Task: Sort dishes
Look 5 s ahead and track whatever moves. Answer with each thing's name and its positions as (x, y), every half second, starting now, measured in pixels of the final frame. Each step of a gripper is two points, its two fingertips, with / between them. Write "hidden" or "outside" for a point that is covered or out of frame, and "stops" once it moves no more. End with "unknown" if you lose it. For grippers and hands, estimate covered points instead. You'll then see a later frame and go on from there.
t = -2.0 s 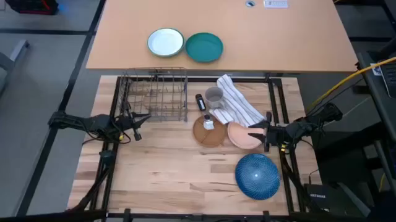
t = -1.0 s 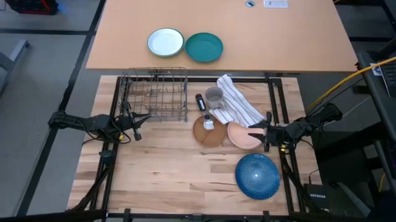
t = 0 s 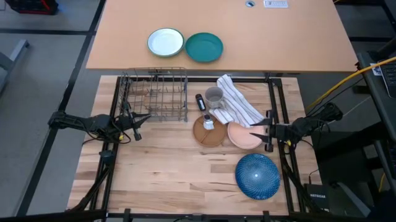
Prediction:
robot's right gripper: (249, 134)/(249, 127) (246, 140)/(245, 132) (247, 139)/(246, 132) (265, 152)/(264, 145) (278, 151)/(276, 145) (271, 142)/(271, 140) (268, 142)/(268, 140) (259, 161)/(259, 158) (259, 157)/(259, 155) (259, 157)/(259, 155) (255, 155)/(255, 149)

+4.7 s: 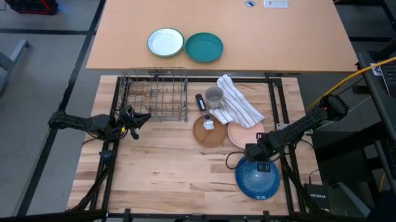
blue patterned plate: (257, 176) (257, 176) (257, 175) (251, 181) (245, 186) (245, 186) (245, 186) (245, 187) stops
robot's left gripper: (151, 115)/(151, 116) (151, 115)/(151, 116) (151, 115)/(151, 116) (151, 115)/(151, 116) (152, 120)/(152, 121) (170, 133)/(170, 134) (203, 170)/(203, 171) (216, 183)/(215, 184) (220, 196)/(220, 196) (220, 196)/(220, 197) (225, 185)/(225, 185)
robot's right gripper: (259, 157)/(259, 154) (256, 156)/(256, 149) (267, 161)/(266, 154) (256, 171)/(255, 164) (255, 171)/(253, 164) (255, 171)/(253, 164) (256, 173)/(255, 166) (258, 175)/(256, 168) (257, 175)/(256, 168) (252, 178)/(251, 171) (254, 175)/(253, 168)

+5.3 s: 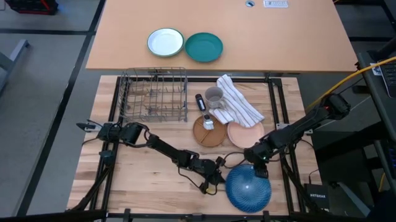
blue patterned plate: (248, 188) (249, 188) (249, 187) (249, 187) (249, 187) (249, 187) (249, 187) (249, 187) (243, 184) (237, 181) (230, 177)
robot's left gripper: (226, 182)/(226, 182) (225, 185)/(225, 185) (225, 191)/(224, 191) (223, 194)/(223, 194) (223, 194)/(223, 194) (223, 194)/(223, 194) (223, 194)/(223, 194) (223, 194)/(223, 194) (219, 192)/(219, 192) (215, 187)/(215, 187) (206, 182)/(206, 182)
robot's right gripper: (256, 171)/(257, 164) (267, 172)/(269, 165) (273, 188)/(274, 181) (269, 195)/(270, 188) (273, 199)/(274, 191) (276, 198)/(277, 190) (277, 198)/(278, 191) (275, 200)/(276, 192) (266, 196)/(268, 189) (258, 191)/(260, 184) (249, 184)/(252, 178)

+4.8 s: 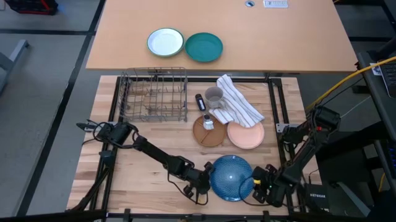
blue patterned plate: (231, 178) (228, 176) (226, 175) (226, 175) (226, 175) (224, 175) (224, 176) (226, 177) (225, 176) stops
robot's left gripper: (209, 184)/(209, 184) (205, 182)/(205, 182) (205, 182)/(205, 182) (203, 181)/(203, 181) (203, 180)/(203, 180) (203, 180)/(203, 180) (205, 177)/(205, 177) stops
robot's right gripper: (252, 187)/(255, 180) (248, 183)/(251, 177) (250, 192)/(253, 186) (250, 185)/(253, 180) (246, 181)/(250, 175) (243, 175)/(247, 170) (241, 176)/(244, 171) (237, 181)/(240, 177) (234, 175)/(237, 171) (233, 175)/(236, 170) (233, 173)/(234, 172)

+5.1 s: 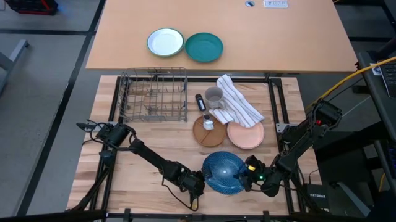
blue patterned plate: (224, 173) (221, 163) (218, 153) (213, 145) (200, 118) (187, 91) (182, 79) (184, 77) (185, 77) (184, 78) (182, 79)
robot's left gripper: (207, 176)/(206, 177) (205, 176)/(205, 176) (195, 175)/(195, 175) (174, 160)/(174, 160) (157, 150)/(157, 150) (156, 140)/(156, 140) (143, 117)/(143, 117) (140, 113)/(140, 113) (148, 119)/(148, 119) (156, 128)/(156, 129) (150, 113)/(153, 119)
robot's right gripper: (233, 173)/(234, 172) (231, 167)/(232, 166) (230, 159)/(231, 158) (220, 149)/(221, 147) (201, 108)/(202, 107) (197, 83)/(198, 82) (190, 86)/(191, 85) stops

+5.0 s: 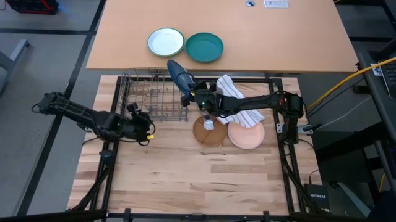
blue patterned plate: (182, 79) (181, 80) (180, 81) (181, 81) (182, 83) (182, 85) (181, 86) (179, 87) (177, 84) (175, 86) (174, 87)
wire dish rack: (154, 96) (154, 96) (154, 96) (154, 99) (154, 102) stops
robot's left gripper: (150, 113)/(153, 119) (150, 110)/(153, 115) (153, 117)/(154, 118) (161, 120)/(161, 121) (165, 123)/(166, 123) (167, 124)/(168, 124) stops
robot's right gripper: (190, 84)/(191, 84) (189, 85)/(190, 84) (189, 85)/(191, 84) (190, 85)/(192, 84) (191, 90)/(193, 89) (191, 91)/(193, 90) (188, 93)/(190, 92) (188, 93)/(189, 93) (187, 89)/(188, 88) (185, 91)/(187, 90) (185, 93)/(187, 92)

